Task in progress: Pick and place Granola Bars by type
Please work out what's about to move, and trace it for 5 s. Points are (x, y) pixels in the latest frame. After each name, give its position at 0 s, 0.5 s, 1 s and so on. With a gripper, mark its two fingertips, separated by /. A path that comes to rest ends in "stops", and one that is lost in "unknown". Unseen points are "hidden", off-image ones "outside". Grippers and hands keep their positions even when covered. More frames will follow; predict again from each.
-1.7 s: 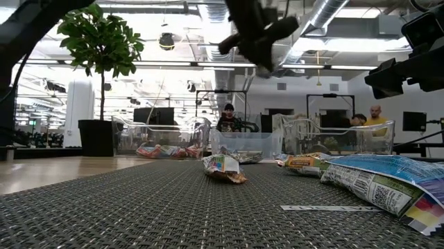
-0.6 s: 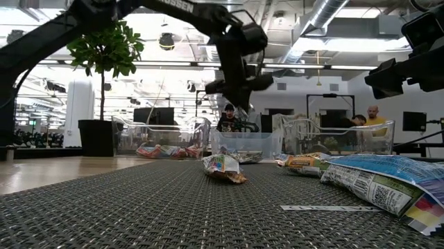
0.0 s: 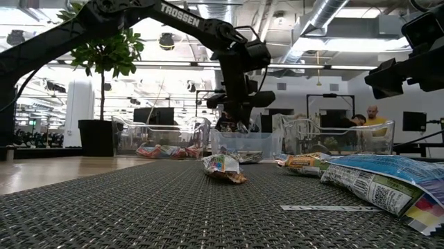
blue and silver granola bar: (243, 129) (241, 141) (241, 145) (241, 148) stops
robot's left gripper: (244, 128)/(246, 129) (243, 130)/(248, 130) (240, 130)/(248, 130) (254, 124)/(262, 123) (279, 107)/(285, 106) (300, 84)/(298, 81) (322, 39)/(314, 30) (330, 3)/outside (319, 40)/(342, 14) (308, 54)/(340, 36) (326, 129)/(384, 107)

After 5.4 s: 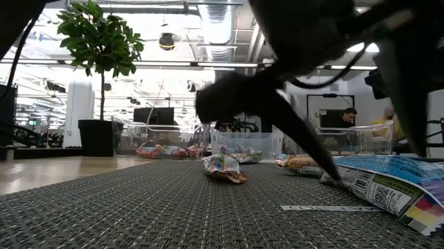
blue granola bar: (390, 187) (395, 187) (397, 185) (394, 150) (388, 42) (351, 24) (314, 7) (267, 68) (248, 83) (247, 98) (248, 121)
green and orange granola bar: (334, 167) (339, 167) (343, 168) stops
robot's left gripper: (340, 176)/(418, 155) (340, 194)/(413, 180) (359, 197)/(389, 192) (368, 161)/(387, 156) (362, 45)/(375, 37) outside (301, 20)/(309, 15) (262, 66)/(267, 65) (246, 78)/(250, 78) (249, 91)/(252, 91) (246, 119)/(249, 120)

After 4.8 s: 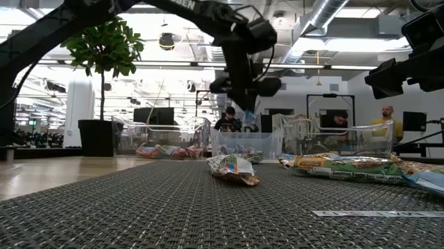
blue granola bar: (249, 118) (246, 127) (247, 129) (248, 139) (248, 152) stops
robot's left gripper: (248, 111)/(251, 112) (243, 120)/(247, 120) (243, 121)/(247, 121) (242, 121)/(251, 121) (242, 120)/(254, 120) (257, 116)/(269, 116) (269, 102)/(284, 99) (287, 97)/(303, 90) (288, 99)/(301, 94) (207, 118)/(208, 113) (137, 130)/(128, 126)

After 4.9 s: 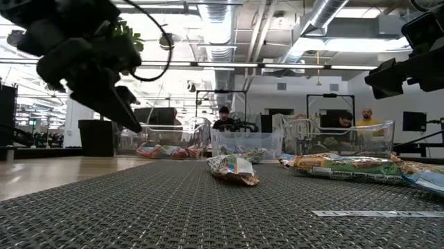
robot's left gripper: (144, 130)/(136, 126) (124, 127)/(113, 125) (111, 128)/(99, 126) (119, 98)/(107, 96) (116, 78)/(105, 74) (112, 49)/(102, 44) (98, 43)/(78, 33) (102, 47)/(84, 38) stops
robot's right gripper: (393, 72)/(367, 82) (393, 72)/(367, 82) (393, 72)/(367, 82) (393, 72)/(367, 82) (393, 72)/(367, 82) (393, 72)/(367, 82) (393, 72)/(367, 82) (393, 72)/(367, 82) (393, 72)/(367, 82) (391, 67)/(366, 81) (362, 40)/(354, 66)

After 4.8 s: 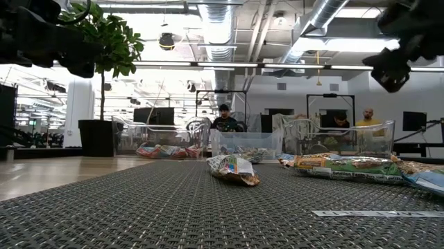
green and orange granola bar: (345, 168) (345, 168) (345, 168) (345, 168) (345, 168) (345, 168) (343, 163) (315, 116) (262, 48) (236, 25) (245, 34)
robot's right gripper: (380, 35)/(364, 61) (341, 58)/(338, 81) (338, 99)/(334, 107) (338, 124)/(342, 130) (338, 159)/(344, 162) (338, 172)/(342, 172) (333, 170)/(334, 171) (292, 118)/(294, 122) (241, 47)/(244, 53) (221, 20)/(223, 26) (230, 39)/(232, 44)

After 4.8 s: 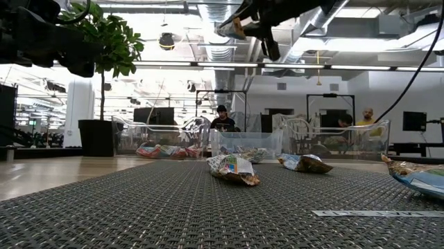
green and orange granola bar: (231, 28) (265, 42) (299, 56) (329, 68) (345, 77) (361, 86) (362, 102) (362, 118) (363, 132) (363, 138) (362, 150)
robot's right gripper: (222, 28)/(223, 33) (254, 54)/(256, 58) (299, 66)/(302, 67) (318, 68)/(322, 70) (341, 78)/(344, 78) (354, 89)/(358, 88) (357, 104)/(361, 104) (355, 121)/(359, 120) (353, 137)/(357, 136) (357, 140)/(361, 139) (356, 141)/(363, 139)

